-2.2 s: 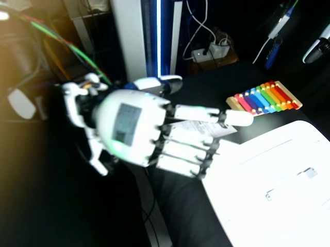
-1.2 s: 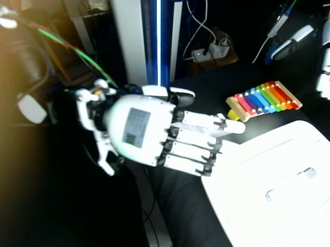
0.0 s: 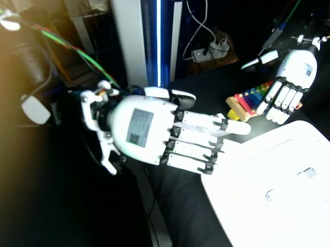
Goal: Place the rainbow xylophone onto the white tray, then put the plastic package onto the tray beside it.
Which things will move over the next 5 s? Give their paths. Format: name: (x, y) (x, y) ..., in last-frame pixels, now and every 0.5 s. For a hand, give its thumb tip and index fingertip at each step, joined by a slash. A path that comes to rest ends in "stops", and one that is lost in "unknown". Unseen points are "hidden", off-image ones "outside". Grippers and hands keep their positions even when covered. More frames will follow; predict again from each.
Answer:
rainbow xylophone: (265, 100) (264, 100) (263, 99) (263, 99) (264, 99) (266, 99) (271, 99) (281, 97) (287, 93) (291, 92) (305, 83)
right robot hand: (242, 69)/(258, 113) (240, 72)/(255, 116) (240, 76)/(253, 119) (245, 85)/(252, 122) (246, 85)/(252, 122) (248, 85)/(255, 120) (252, 86)/(263, 121) (264, 81)/(278, 118) (273, 74)/(285, 112) (276, 70)/(288, 107) (289, 63)/(306, 98)

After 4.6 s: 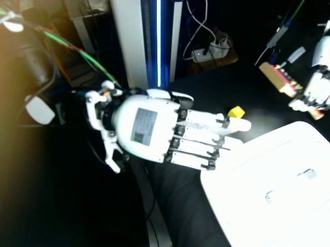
rainbow xylophone: (292, 91) (310, 82) (318, 102) (326, 123) (327, 144) (320, 158) (313, 164) (310, 166) (307, 168) (304, 171) (304, 171)
left robot hand: (193, 101)/(251, 126) (192, 101)/(251, 125) (193, 99)/(252, 124) (193, 96)/(252, 123) (194, 94)/(253, 122) (196, 89)/(256, 116) (196, 86)/(257, 115) (195, 87)/(258, 114) (195, 83)/(260, 106) (195, 79)/(262, 99) (189, 82)/(253, 104)
right robot hand: (277, 69)/(289, 105) (293, 63)/(312, 99) (297, 88)/(320, 125) (301, 112)/(328, 152) (296, 131)/(329, 172) (292, 141)/(329, 186) (289, 147)/(329, 191) (287, 147)/(325, 193) (288, 140)/(327, 184) (289, 132)/(329, 175) (290, 120)/(329, 162)

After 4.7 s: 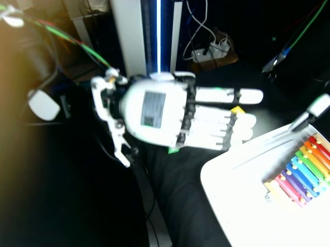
plastic package with white card: (195, 132) (195, 132) (195, 132) (195, 132) (195, 132) (194, 132) (191, 130) (188, 129) (189, 130) (190, 130) hidden
left robot hand: (194, 78)/(262, 96) (187, 84)/(250, 107) (180, 90)/(237, 118) (173, 95)/(224, 128) (171, 100)/(220, 133) (171, 105)/(215, 136) (175, 110)/(210, 138) (178, 116)/(204, 140) (180, 118)/(205, 140) (185, 120)/(210, 140) (197, 122)/(222, 140)
right robot hand: (290, 130)/(329, 172) (291, 116)/(329, 158) (291, 102)/(329, 143) (292, 88)/(329, 129) (291, 89)/(329, 129) (290, 90)/(329, 129) (288, 90)/(329, 129) (286, 90)/(329, 129) stops

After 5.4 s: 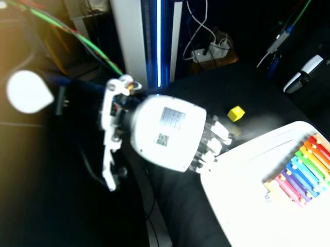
left robot hand: (206, 123)/(232, 140) (215, 127)/(239, 144) (219, 125)/(242, 141) (199, 125)/(236, 150) (171, 126)/(223, 160) (154, 126)/(209, 169) (152, 134)/(202, 180) (155, 142)/(198, 186) (159, 149)/(196, 189) (166, 157)/(195, 191) (171, 161)/(193, 188)
right robot hand: (285, 91)/(329, 130) (284, 91)/(329, 130) (283, 91)/(329, 130) (282, 92)/(329, 129) (281, 92)/(329, 129) (280, 92)/(327, 129) (279, 92)/(325, 130) (278, 92)/(323, 130) (276, 92)/(321, 130) (275, 92)/(319, 130) (275, 92)/(318, 130)

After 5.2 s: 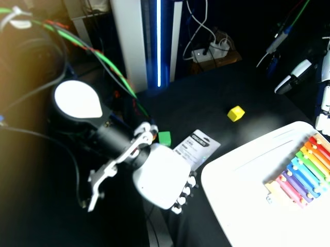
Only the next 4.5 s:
plastic package with white card: (180, 165) (176, 157) (183, 159) (199, 165) (221, 168) (244, 172) (245, 172) (247, 177) (247, 183) (244, 182)
left robot hand: (171, 160)/(192, 185) (170, 150)/(187, 170) (180, 151)/(197, 169) (200, 156)/(220, 172) (224, 162)/(245, 179) (250, 167)/(271, 188) (250, 174)/(267, 193) (246, 179)/(268, 204) (241, 168)/(291, 213) (236, 147)/(313, 196)

